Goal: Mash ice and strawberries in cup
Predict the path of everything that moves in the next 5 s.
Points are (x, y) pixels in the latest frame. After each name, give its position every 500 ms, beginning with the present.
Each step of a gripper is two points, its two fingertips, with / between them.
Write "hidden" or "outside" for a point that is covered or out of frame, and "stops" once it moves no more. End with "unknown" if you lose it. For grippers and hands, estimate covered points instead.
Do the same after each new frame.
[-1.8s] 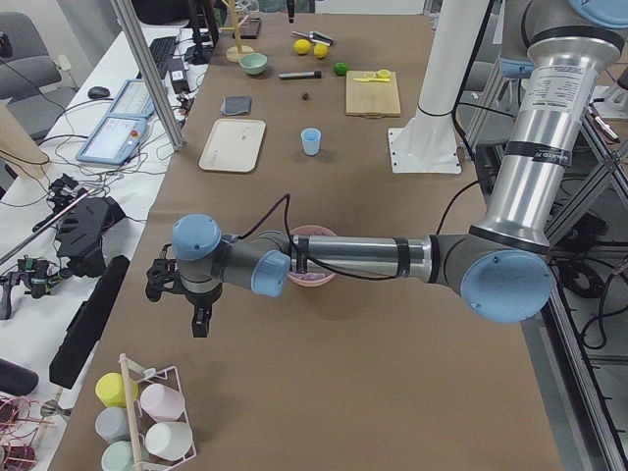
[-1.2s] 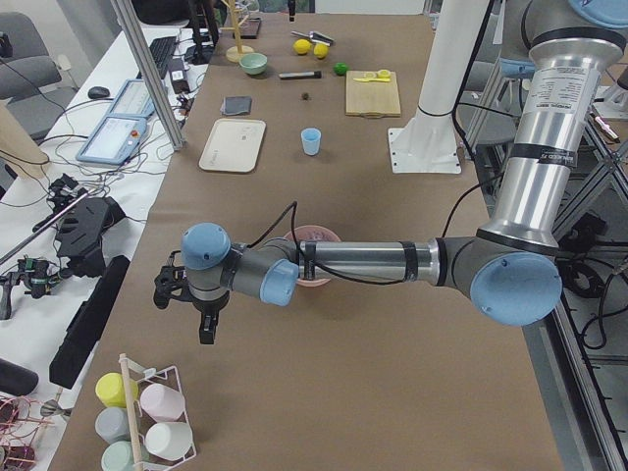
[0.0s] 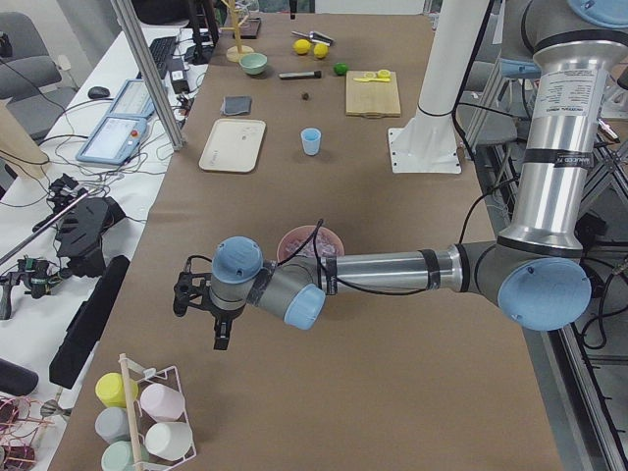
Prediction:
clear ice cube: (299, 250) hidden hidden hidden (299, 250) (299, 250) (299, 250) (299, 250) (299, 250) (301, 251) (293, 236)
robot's left gripper: (219, 340)/(222, 304) (213, 325)/(216, 290) (214, 312)/(221, 279) (237, 268)/(249, 240) (273, 235)/(289, 212) (289, 247)/(310, 229) (291, 247)/(314, 232) (291, 249)/(315, 237) (294, 248)/(319, 238) (301, 253)/(315, 247) (300, 251)/(313, 246)

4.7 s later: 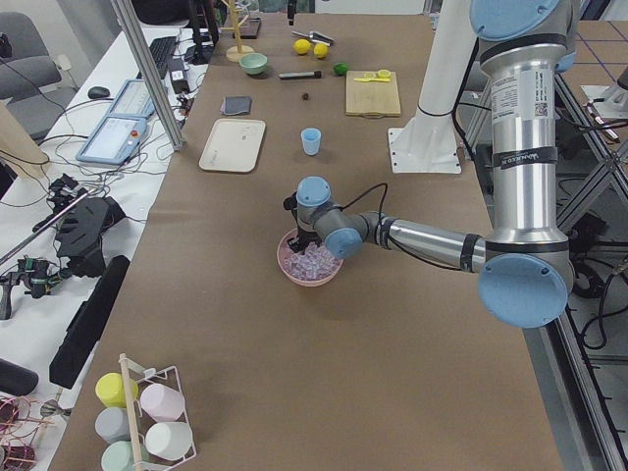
clear ice cube: (301, 251) (289, 229) (276, 206) (277, 181) (290, 155) (300, 137) (307, 136) (311, 135) hidden hidden hidden
robot's left gripper: (302, 254)/(315, 249) (295, 247)/(308, 241) (271, 215)/(283, 209) (267, 176)/(278, 168) (282, 150)/(291, 143) (296, 139)/(304, 131) (303, 135)/(311, 128) (304, 134)/(313, 126) (298, 134)/(314, 120) (275, 151)/(293, 137) (258, 186)/(279, 172)

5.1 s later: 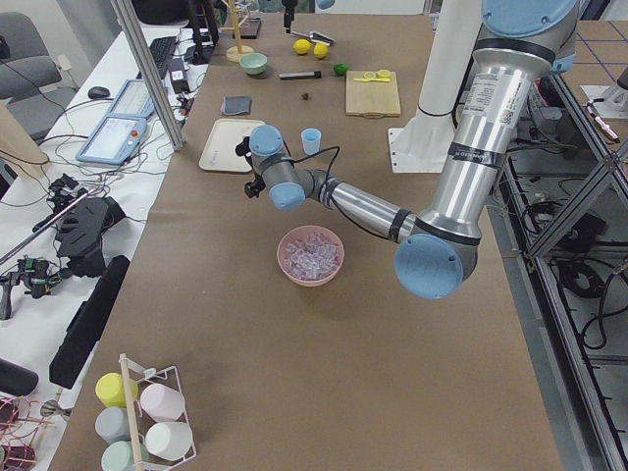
robot's left gripper: (257, 193)/(278, 179) (260, 232)/(284, 218) (272, 236)/(298, 225) (284, 241)/(311, 233) (299, 246)/(326, 239) (305, 251)/(331, 243) (308, 255)/(334, 246) (309, 254)/(335, 246) (312, 255)/(331, 249) (317, 254)/(326, 251) (310, 250)/(319, 247)

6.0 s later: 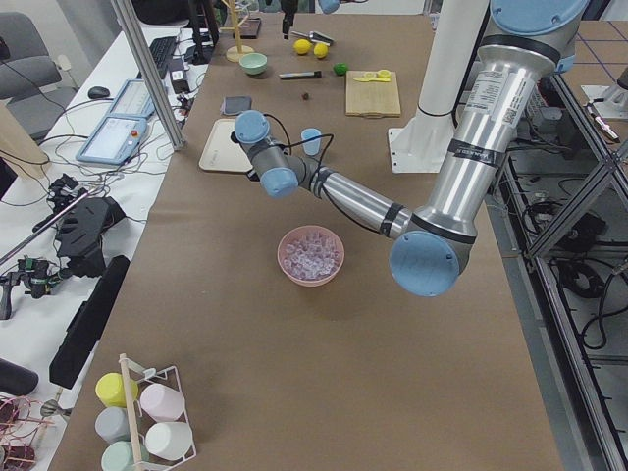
robot's left gripper: (268, 182)/(276, 177) (271, 155)/(278, 149) (284, 135)/(290, 129) (297, 126)/(303, 120) (301, 127)/(306, 122) (301, 132)/(306, 127) (303, 134)/(309, 128) (301, 136)/(316, 121) (283, 150)/(300, 135) (250, 165)/(268, 147) (225, 195)/(248, 177)
robot's right gripper: (284, 42)/(288, 30) (284, 43)/(288, 31) (284, 43)/(288, 31) (284, 44)/(288, 32) (284, 44)/(288, 31) (285, 44)/(289, 31) (285, 43)/(288, 31) (284, 43)/(288, 31) (284, 44)/(288, 32) (286, 45)/(288, 33) (288, 55)/(290, 43)

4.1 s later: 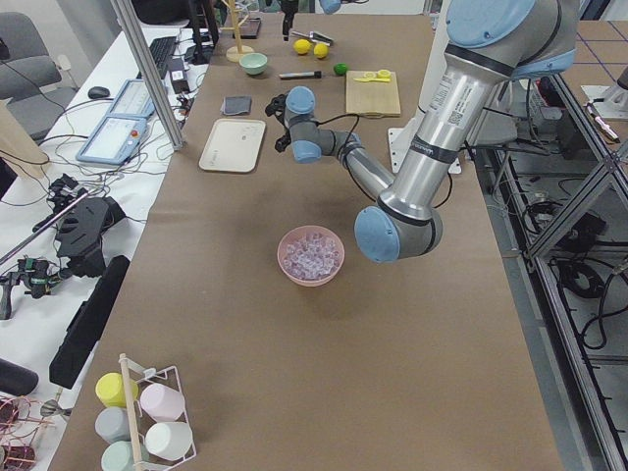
red strawberry: hidden hidden hidden (305, 96) (305, 96) (305, 96) (305, 96) (305, 96) (305, 96) (303, 95) (293, 88)
robot's left gripper: (275, 154)/(292, 139) (243, 171)/(262, 153) (219, 203)/(243, 185) (204, 235)/(232, 214) (205, 248)/(234, 227) (205, 252)/(236, 232) (207, 259)/(239, 241) (205, 253)/(238, 236) stops
robot's right gripper: (284, 43)/(287, 31) (286, 47)/(288, 35) (289, 57)/(290, 46) (294, 72)/(295, 61) (300, 87)/(304, 74) (302, 94)/(308, 81) (298, 99)/(306, 87) (298, 100)/(306, 89) (301, 102)/(308, 93) (302, 101)/(306, 96) (295, 92)/(298, 89)

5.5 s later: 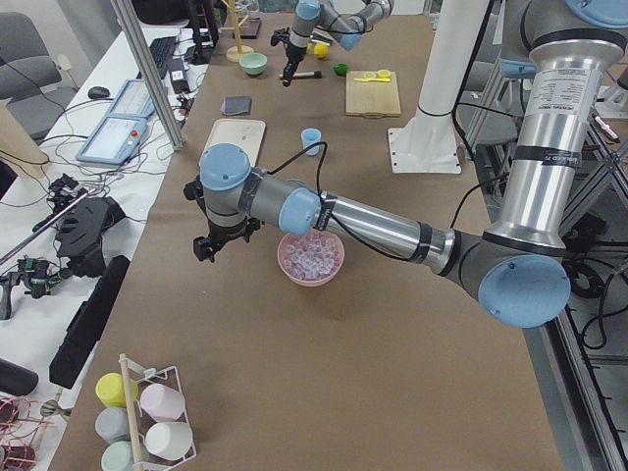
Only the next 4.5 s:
red strawberry: (284, 81) (294, 95) (304, 108) (309, 115) (310, 121) (308, 125) hidden hidden hidden hidden
robot's left gripper: (211, 258)/(243, 241) (218, 273)/(249, 253) (221, 274)/(251, 254) (223, 277)/(253, 257) (224, 279)/(255, 258) (225, 279)/(255, 259) (225, 280)/(255, 260) (225, 282)/(255, 262) (222, 282)/(252, 261) (215, 275)/(246, 255)
robot's right gripper: (284, 89)/(287, 86) (285, 94)/(286, 91) (303, 114)/(303, 110) (312, 121)/(310, 117) (311, 125)/(308, 121) (310, 133)/(307, 130) (310, 135)/(307, 131) (310, 132)/(303, 122) (300, 117)/(294, 107) (288, 93)/(288, 83)

